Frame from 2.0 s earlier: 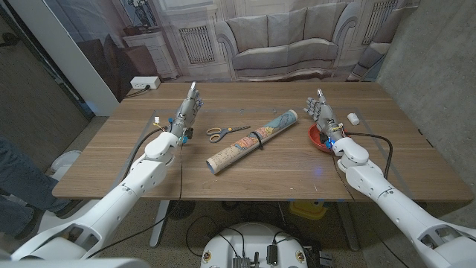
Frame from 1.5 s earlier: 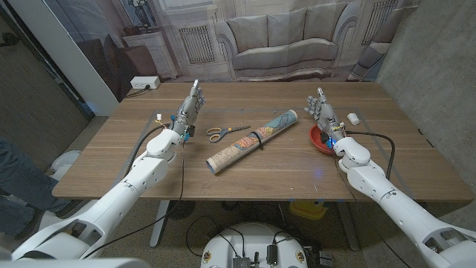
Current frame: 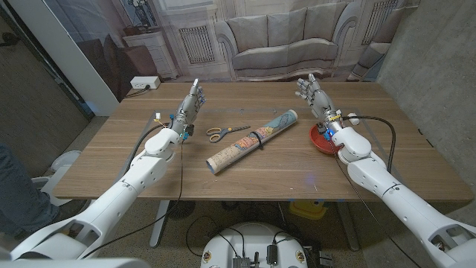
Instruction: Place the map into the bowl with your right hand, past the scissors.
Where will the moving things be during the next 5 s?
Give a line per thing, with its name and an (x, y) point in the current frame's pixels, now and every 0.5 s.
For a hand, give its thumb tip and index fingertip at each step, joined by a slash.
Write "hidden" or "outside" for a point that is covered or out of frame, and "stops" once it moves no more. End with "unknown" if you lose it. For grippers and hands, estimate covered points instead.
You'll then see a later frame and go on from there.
left hand: (196, 80)/(201, 89) (195, 80)/(200, 89) (193, 81)/(198, 89) (190, 81)/(196, 89) (190, 81)/(196, 89) (189, 81)/(196, 89) stops
right hand: (310, 74)/(300, 80) (305, 74)/(294, 78) (300, 74)/(289, 77) (295, 75)/(285, 77) (292, 76)/(282, 77) (288, 77)/(279, 77) (285, 78)/(276, 77) (281, 80)/(273, 76) (275, 85)/(269, 78) (272, 89)/(267, 79) (269, 92)/(265, 80)

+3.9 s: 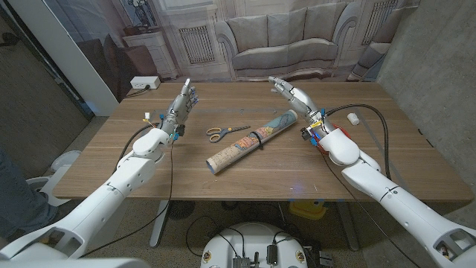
right hand: (275, 85)/(269, 78) (272, 88)/(267, 79) (270, 91)/(266, 80) (267, 94)/(264, 80) (264, 97)/(264, 82) (262, 102)/(263, 84) (261, 104)/(262, 85) (260, 106)/(261, 86) (259, 108)/(261, 87) (258, 110)/(260, 88) (257, 115)/(258, 91)

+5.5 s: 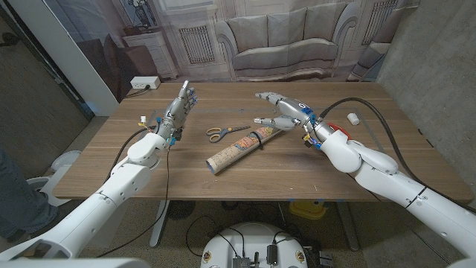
right hand: (254, 120)/(256, 95) (253, 124)/(254, 98) (252, 127)/(251, 100) (251, 130)/(250, 102) (251, 133)/(250, 104) (251, 135)/(251, 106) (253, 138)/(250, 109) (255, 140)/(248, 113) (257, 143)/(246, 116) (258, 145)/(246, 118) (259, 146)/(246, 122)

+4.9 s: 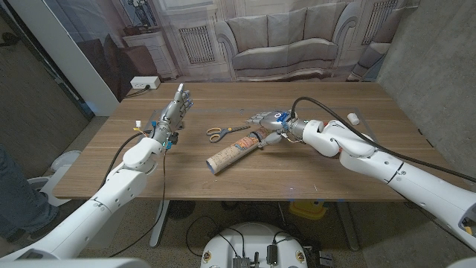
right hand: (259, 146)/(245, 121) (260, 148)/(246, 124) (262, 150)/(248, 127) (262, 151)/(248, 129) (262, 152)/(250, 130) (260, 151)/(250, 131) (258, 150)/(250, 131) (256, 149)/(249, 132) (255, 149)/(248, 132) (257, 148)/(250, 131) (259, 146)/(251, 129)

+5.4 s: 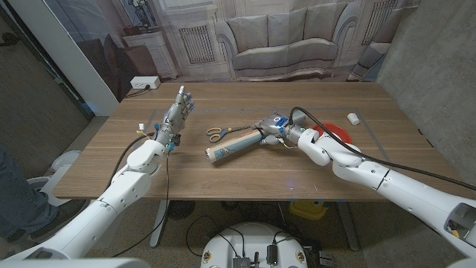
rolled map with black band: (257, 136) (261, 131) (264, 127) (268, 123) (273, 120) (280, 118) (286, 118) (294, 118) (302, 118) (309, 118) (316, 119)
left hand: (182, 86)/(190, 94) (184, 84)/(191, 92) (184, 84)/(192, 92) (186, 84)/(193, 92) (188, 82)/(195, 90) (191, 81)/(198, 89) (194, 79)/(201, 88) (196, 78)/(202, 86) (199, 77)/(205, 85) (202, 76)/(207, 84) (204, 74)/(209, 83)
right hand: (260, 144)/(253, 127) (264, 139)/(257, 123) (266, 135)/(260, 118) (271, 130)/(265, 114) (275, 128)/(270, 111) (280, 127)/(276, 111) (286, 127)/(282, 110) (292, 127)/(289, 110) (300, 127)/(297, 110) (305, 127)/(304, 109) (310, 128)/(312, 110)

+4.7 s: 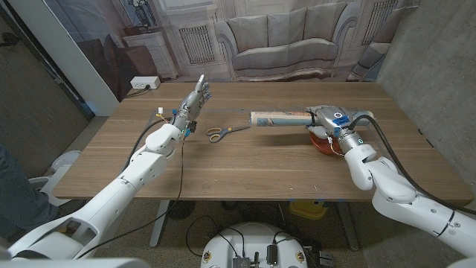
rolled map with black band: (312, 118) (319, 120) (326, 123) (330, 127) (333, 129) (335, 130) (334, 130) (332, 130) (331, 130) stops
right hand: (307, 127)/(307, 109) (312, 129)/(315, 111) (318, 131)/(321, 114) (323, 135)/(325, 118) (325, 137)/(328, 120) (325, 138)/(328, 120) (324, 138)/(327, 120) (322, 138)/(326, 119) (320, 138)/(325, 119) stops

